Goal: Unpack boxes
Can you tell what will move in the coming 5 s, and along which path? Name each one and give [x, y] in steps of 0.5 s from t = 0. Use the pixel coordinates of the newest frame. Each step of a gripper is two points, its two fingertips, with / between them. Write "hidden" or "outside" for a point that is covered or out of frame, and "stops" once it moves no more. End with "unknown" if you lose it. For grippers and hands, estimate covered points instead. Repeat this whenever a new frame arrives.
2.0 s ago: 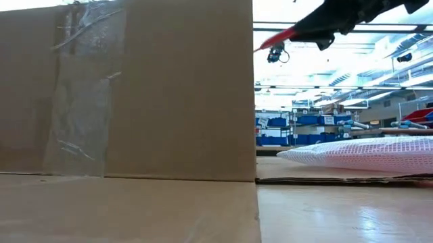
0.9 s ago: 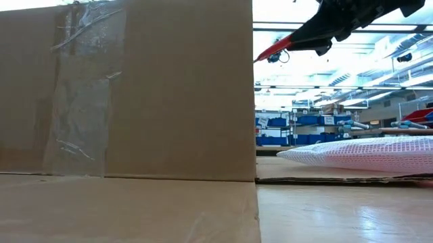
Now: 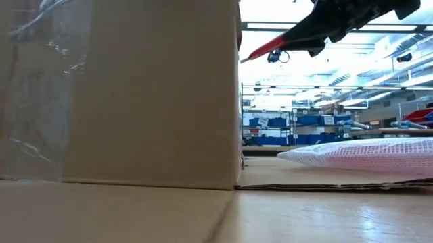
brown cardboard box: [91, 92] [96, 93] [100, 94] [106, 95] [115, 97] [123, 99] [127, 100] [130, 101] stops
red box cutter: [276, 45] [277, 44] [278, 42] [279, 41] [283, 39] [286, 37] [289, 37] [293, 36] [294, 47] [287, 60] [284, 58]
left gripper: [238, 49]/[230, 44] outside outside outside outside [242, 9]/[233, 7] [244, 11]/[235, 8] [246, 12]/[238, 10] stops
right gripper: [281, 36]/[279, 49] [281, 36]/[279, 48] [281, 35]/[279, 48] [283, 35]/[280, 47] [285, 34]/[283, 46] [288, 33]/[286, 44] [292, 32]/[289, 43] [295, 31]/[292, 43] [298, 41]/[294, 53] [290, 55]/[287, 66] [287, 54]/[284, 64]

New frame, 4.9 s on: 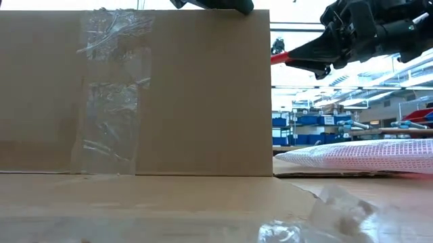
brown cardboard box: [132, 101] [131, 102] [133, 101] [140, 103] [145, 110] stops
red box cutter: [285, 57] [282, 59] [282, 58] [294, 50] [309, 35] [306, 26] hidden hidden hidden hidden hidden
left gripper: [248, 14]/[240, 11] [250, 16]/[242, 13] [257, 16]/[249, 13] [260, 23]/[252, 21] [254, 41]/[245, 38] outside outside outside outside outside outside
right gripper: [288, 53]/[285, 64] [285, 55]/[283, 66] [286, 54]/[282, 65] [299, 45]/[291, 57] [318, 29]/[305, 42] [309, 19]/[304, 31] outside outside outside outside outside

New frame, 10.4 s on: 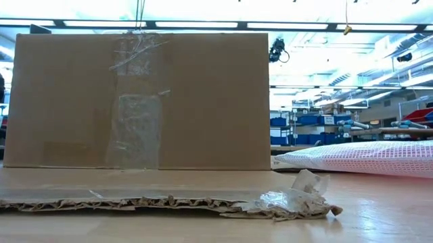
brown cardboard box: [145, 110] [145, 110] [145, 110] [145, 110] [145, 110] [155, 111] stops
red box cutter: hidden hidden [146, 17] [149, 22] [153, 34] [156, 42] [162, 43] [175, 44] [208, 42] [248, 33] [247, 22]
left gripper: outside outside [108, 30]/[103, 28] [93, 49]/[85, 49] [93, 51]/[85, 51] [89, 59]/[81, 59] [89, 59]/[81, 59] [91, 61]/[83, 61] [91, 61]/[83, 61] [91, 61]/[83, 61] [99, 55]/[91, 55]
right gripper: outside outside [146, 9]/[158, 14] [147, 14]/[160, 20] [143, 28]/[158, 32] [143, 35]/[158, 40] [150, 36]/[164, 41] [165, 38]/[178, 42] [200, 37]/[212, 41] [247, 26]/[258, 31] [249, 14]/[260, 19]

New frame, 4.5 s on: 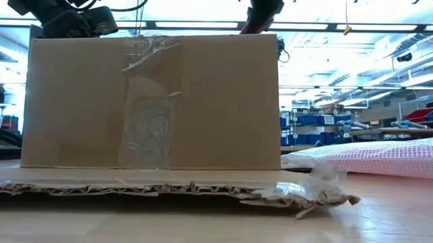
red box cutter: [248, 33] [247, 22] [242, 24] [239, 36] [244, 36] [225, 27] [212, 20] [208, 16] hidden hidden hidden
left gripper: [91, 61]/[83, 61] [99, 55]/[91, 55] [114, 53]/[106, 53] [142, 49]/[134, 50] [176, 32]/[168, 34] [194, 21]/[188, 23] [206, 19]/[200, 18] [207, 26]/[202, 20] outside outside outside
right gripper: [247, 26]/[258, 31] [249, 14]/[260, 19] [241, 17]/[253, 21] [228, 33]/[242, 34] [232, 32]/[246, 34] [218, 24]/[230, 26] [207, 15]/[219, 18] [203, 9]/[216, 15] outside outside outside

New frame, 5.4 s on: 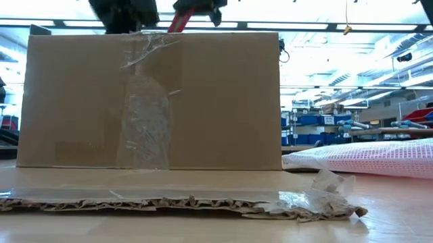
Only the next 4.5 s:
brown cardboard box: [156, 110] [156, 110] [156, 110] [154, 110] [179, 93] [194, 74] [192, 82] [187, 105] stops
red box cutter: [181, 20] [178, 36] [186, 43] [222, 42] hidden hidden hidden hidden hidden [171, 13]
white mesh pouch with pink contents: [373, 158] [373, 158] [373, 158] [373, 158] [389, 136] [401, 120] [406, 135] [408, 157] stops
left gripper: [131, 51]/[123, 51] [127, 57]/[119, 57] [128, 58]/[120, 58] [124, 59]/[116, 59] [124, 59]/[116, 59] [120, 57]/[112, 57] [128, 51]/[120, 51] [139, 49]/[131, 49] [128, 52]/[120, 52] [116, 54]/[108, 54]
right gripper: [176, 9]/[191, 14] [167, 28]/[183, 32] [174, 37]/[189, 40] [212, 38]/[227, 41] outside outside [296, 20]/[306, 22] [272, 23]/[285, 25] [218, 14]/[233, 18] [163, 5]/[182, 10]

